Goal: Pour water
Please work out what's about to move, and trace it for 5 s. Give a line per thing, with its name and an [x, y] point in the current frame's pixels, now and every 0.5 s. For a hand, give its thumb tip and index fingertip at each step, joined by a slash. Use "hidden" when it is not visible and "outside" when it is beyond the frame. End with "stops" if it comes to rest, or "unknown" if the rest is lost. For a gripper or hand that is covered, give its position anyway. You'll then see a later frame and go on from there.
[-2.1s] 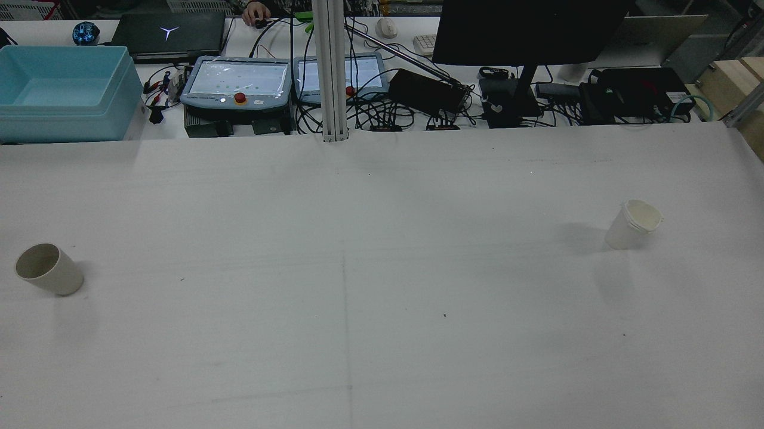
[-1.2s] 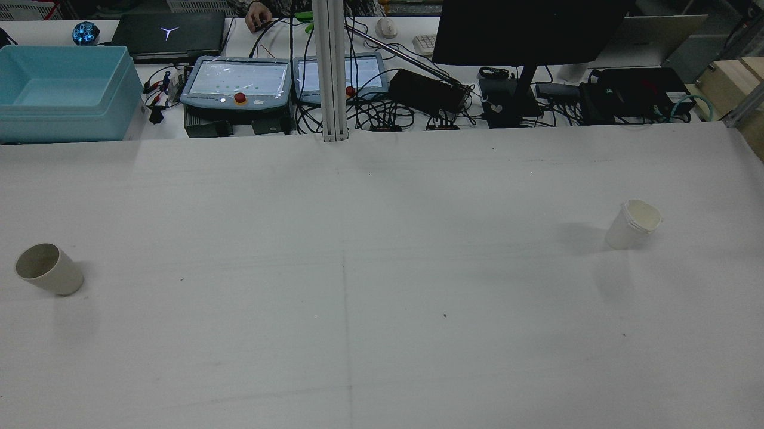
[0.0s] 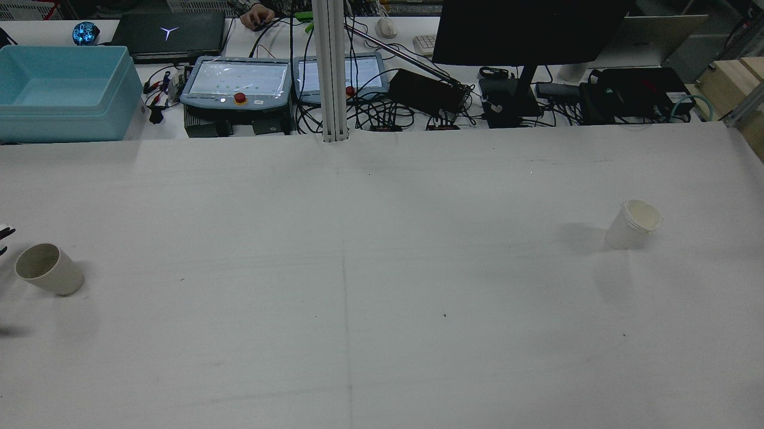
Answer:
beige cup: [50, 269] [50, 269] [50, 268] [51, 269] [49, 274] [51, 261] [47, 236] [62, 215] [76, 194] [74, 190] [67, 194]
left robot hand: [0, 317]/[16, 229] [22, 316]/[39, 221] [54, 311]/[76, 227] [60, 310]/[87, 226] [68, 312]/[93, 233] [84, 292]/[96, 229] [85, 255]/[96, 211] [101, 235]/[112, 189] [116, 214]/[127, 167] [116, 210]/[128, 161] [108, 214]/[119, 164]
right robot hand: outside outside outside outside outside outside outside outside [763, 236]/[752, 180] [701, 231]/[678, 176] [646, 232]/[631, 175]

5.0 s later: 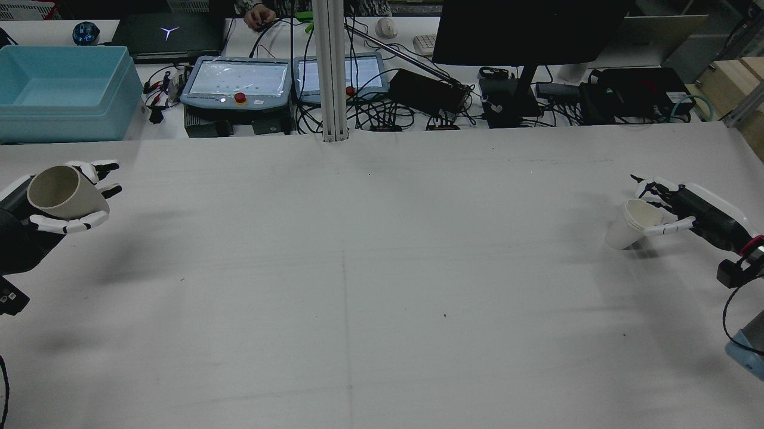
beige cup: [67, 194] [42, 208] [40, 207] [38, 206] [36, 205] [28, 207] [21, 208] [94, 208] [188, 206] [289, 201] [328, 187]
white paper cup: [634, 224] [634, 225] [635, 224] [635, 223] [636, 222] [636, 198] [635, 172] [647, 99] [661, 14] [559, 40] [526, 54]
left robot hand: [107, 214]/[119, 164] [83, 228]/[97, 177] [81, 226]/[94, 175] [78, 224]/[91, 173] [75, 223]/[88, 171] [67, 224]/[80, 172] [59, 226]/[71, 174] [129, 228]/[142, 180] [218, 231]/[233, 187] [313, 229]/[327, 188] [348, 218]/[364, 178]
right robot hand: [645, 232]/[630, 175] [635, 234]/[623, 181] [635, 233]/[626, 182] [634, 233]/[628, 182] [634, 232]/[630, 182] [623, 210]/[623, 166] [612, 186]/[616, 149] [622, 109]/[619, 85] [637, 18]/[624, 8] [544, 65]/[532, 30] [515, 91]/[502, 41]

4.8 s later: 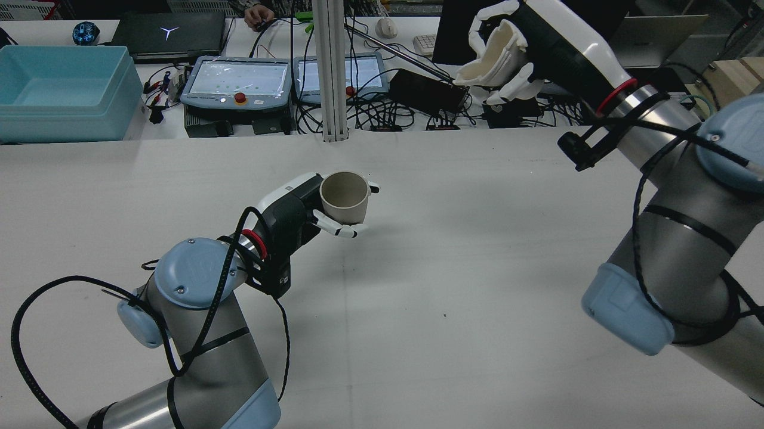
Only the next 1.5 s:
beige cup: [345, 198] [308, 175] [271, 152] [234, 129]
white paper cup: [497, 61] [561, 47] [626, 33] [691, 19]
left robot hand: [364, 228]/[378, 188] [330, 206]/[347, 166] [296, 185]/[316, 144] [261, 164]/[285, 121]
right robot hand: [487, 100]/[475, 48] [547, 80]/[534, 32] [607, 60]/[594, 17] [667, 40]/[653, 2]

